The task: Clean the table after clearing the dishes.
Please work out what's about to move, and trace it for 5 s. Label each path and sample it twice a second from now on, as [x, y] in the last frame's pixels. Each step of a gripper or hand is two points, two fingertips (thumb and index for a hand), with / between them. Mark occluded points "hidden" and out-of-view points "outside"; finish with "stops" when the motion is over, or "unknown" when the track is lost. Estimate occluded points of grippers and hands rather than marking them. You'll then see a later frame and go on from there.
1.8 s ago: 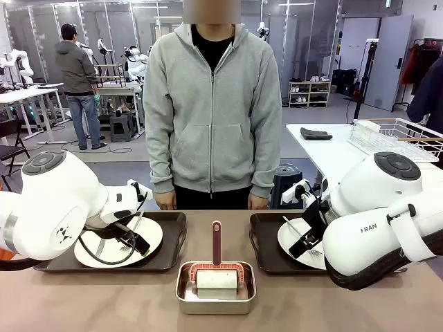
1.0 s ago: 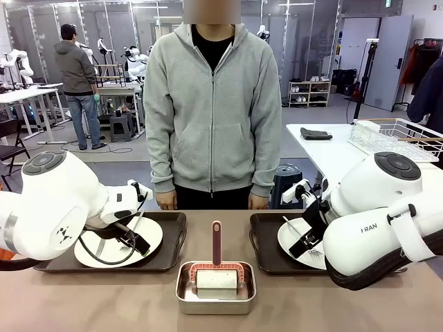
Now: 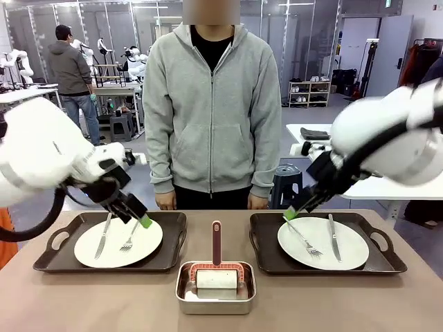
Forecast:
dark brown tray: [324, 244] [324, 244] [324, 244] [324, 244] [324, 244] [324, 244] [324, 244] [318, 233] [310, 220] [302, 207] [311, 181]
white plate: [323, 243] [323, 243] [323, 243] [323, 243] [323, 243] [323, 243] [323, 243] [318, 232] [312, 218] [305, 203] [313, 178]
metal fork: [303, 237] [303, 237] [303, 237] [303, 237] [303, 237] [303, 237] [303, 237] [299, 228] [295, 216] [290, 204] [304, 180]
metal table knife: [334, 238] [334, 238] [334, 238] [334, 238] [334, 238] [334, 238] [334, 238] [327, 227] [319, 212] [310, 198] [313, 173]
hand on the left: [174, 212]/[170, 218] [174, 212]/[170, 218] [174, 212]/[170, 218] [174, 212]/[170, 218] [174, 212]/[170, 218] [194, 201]/[194, 206] [223, 202]/[223, 207] [233, 204]/[233, 209] [240, 205]/[238, 210] [246, 206]/[243, 211] [280, 187]/[277, 193]
hand on the right: [249, 210]/[255, 217] [249, 210]/[255, 217] [249, 210]/[255, 217] [249, 210]/[255, 217] [249, 210]/[255, 217] [274, 207]/[280, 212] [325, 194]/[333, 200] [327, 188]/[335, 192] [317, 184]/[323, 185] [306, 180]/[311, 178] [300, 162]/[304, 160]
robot's left gripper: [148, 227]/[130, 221] [109, 188]/[107, 203] [26, 179]/[34, 205] outside outside stops
robot's right gripper: [307, 212]/[288, 218] [322, 193]/[320, 176] [389, 199]/[398, 171] outside outside outside outside outside outside outside outside

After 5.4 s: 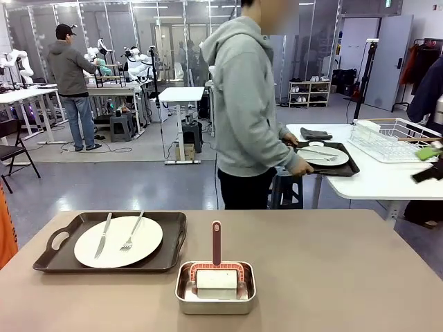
dark brown tray: [321, 158] [331, 154] [339, 151] stops
white plate: [323, 156] [330, 152] [337, 150] stops
metal fork: [318, 159] [326, 155] [333, 152] [333, 152] [333, 152] hidden hidden hidden hidden hidden hidden
metal table knife: [318, 151] [326, 149] [334, 147] [334, 147] [334, 147] [334, 147] [334, 147] [334, 147] [334, 147] [334, 147] hidden
hand on the left: [313, 168]/[309, 174] outside outside [337, 143]/[334, 148] [337, 145]/[333, 151] outside outside outside outside outside outside
robot's right gripper: [415, 181]/[418, 158] [346, 192]/[342, 188] [296, 199]/[291, 208] [292, 201]/[286, 211] [284, 200]/[280, 211] [235, 210]/[234, 223] [226, 221]/[226, 232] [220, 228]/[218, 239] [218, 233]/[216, 244] [219, 241]/[218, 248] [219, 246]/[219, 247]

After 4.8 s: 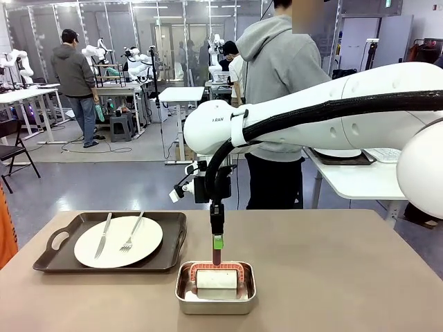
pink lint roller: [217, 266] [217, 266] [215, 247] [220, 231] [220, 230] [219, 231] [218, 231] [227, 219] [260, 221] [277, 235] [273, 237]
metal table knife: hidden hidden [334, 147] [334, 147] [335, 126] [333, 118] [331, 115] hidden hidden hidden hidden
dark gray cloth: hidden hidden hidden [325, 127] [331, 122] [332, 118] [331, 116] [330, 108] hidden hidden hidden
hand on the left: outside outside [350, 136]/[346, 142] [336, 142]/[332, 147] [329, 120]/[330, 124] [326, 113]/[329, 117] [324, 111]/[327, 115] outside outside outside outside
robot's right gripper: [219, 245]/[219, 248] [219, 246]/[218, 247] [218, 233]/[217, 235] [224, 205]/[223, 207] [224, 209]/[223, 211] [224, 209]/[223, 211] [224, 209]/[223, 211] [232, 191]/[228, 191] [283, 209]/[277, 206] [293, 220]/[288, 218] [289, 221]/[284, 218]

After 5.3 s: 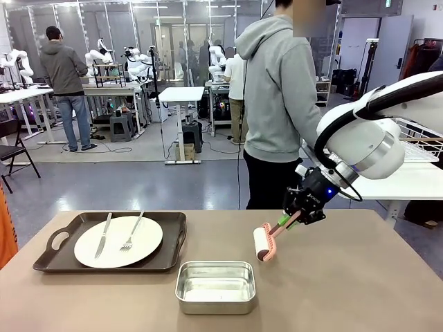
pink lint roller: [271, 238] [283, 241] [295, 243] [325, 246] [377, 249] [407, 250] [416, 246] [420, 240] [424, 233] [418, 226] [404, 219]
white plate: [337, 150] [337, 142] [337, 134] [334, 128] [331, 129] [330, 126] [346, 124] [373, 125] [400, 127] [412, 127] [413, 128]
hand on the left: outside outside outside [333, 125]/[331, 130] [331, 126]/[327, 131] [332, 123]/[328, 129] [350, 118]/[349, 125] [381, 116]/[383, 123] [411, 114]/[416, 120] [398, 123]/[402, 129] [357, 138]/[356, 145]
robot's right gripper: [287, 227]/[282, 224] [289, 234]/[284, 230] [303, 236]/[299, 232] [345, 237]/[340, 233] [400, 237]/[394, 234] [423, 237]/[416, 233] [441, 216]/[432, 213] stops

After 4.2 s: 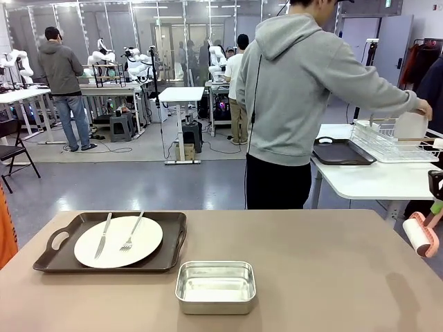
pink lint roller: [426, 231] [412, 223] [399, 215] [327, 197] [258, 222] [225, 244] [221, 249] [218, 254] [215, 259] [216, 262] [217, 266]
hand on the left: [423, 113]/[430, 120] [382, 129]/[383, 136] [341, 144]/[337, 152] [302, 166]/[297, 171] [284, 163]/[289, 168] [282, 160]/[287, 167] [242, 170]/[245, 176] [203, 179]/[203, 185] [163, 188]/[161, 194] [175, 197]/[172, 203] [188, 207]/[184, 212]
hand on the right: outside outside [314, 130]/[316, 129] [305, 136]/[309, 135] outside outside outside outside [246, 181]/[250, 185] [255, 194]/[259, 200] [264, 208]/[269, 214]
robot's right gripper: [442, 214]/[435, 212] [442, 214]/[435, 212] [433, 208]/[425, 206] [344, 180]/[339, 182] [264, 201]/[261, 205] [228, 222]/[228, 227] [229, 222]/[229, 227] [227, 230]/[226, 235] [216, 240]/[215, 244] [218, 246]/[217, 250] [219, 246]/[218, 251]

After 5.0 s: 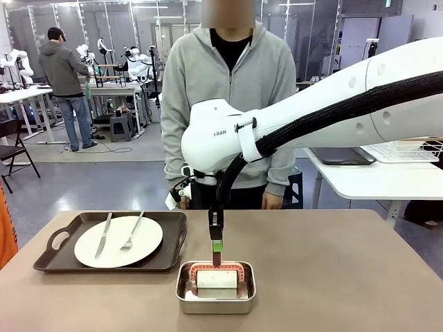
hand on the left: [188, 207]/[184, 212] [182, 209]/[178, 214] [176, 211]/[172, 216] [168, 210]/[164, 216] [163, 209]/[159, 216] [173, 210]/[169, 216] [172, 210]/[167, 216] [169, 210]/[165, 216] [166, 210]/[162, 216] [164, 210]/[160, 216] [127, 201]/[123, 210]
hand on the right: [264, 208]/[269, 214] [258, 209]/[263, 215] [253, 209]/[258, 216] [246, 209]/[252, 216] [243, 209]/[248, 216] [252, 209]/[257, 216] [251, 210]/[256, 216] [248, 209]/[254, 216] [245, 209]/[251, 216] [242, 209]/[248, 216] [224, 203]/[227, 208]
robot's right gripper: [219, 246]/[218, 251] [219, 242]/[218, 251] [217, 231]/[216, 245] [217, 216]/[216, 234] [218, 215]/[217, 233] [218, 215]/[217, 233] [217, 214]/[216, 232] [227, 180]/[215, 183] [296, 184]/[288, 163] [369, 203]/[374, 181] [423, 226]/[436, 205]

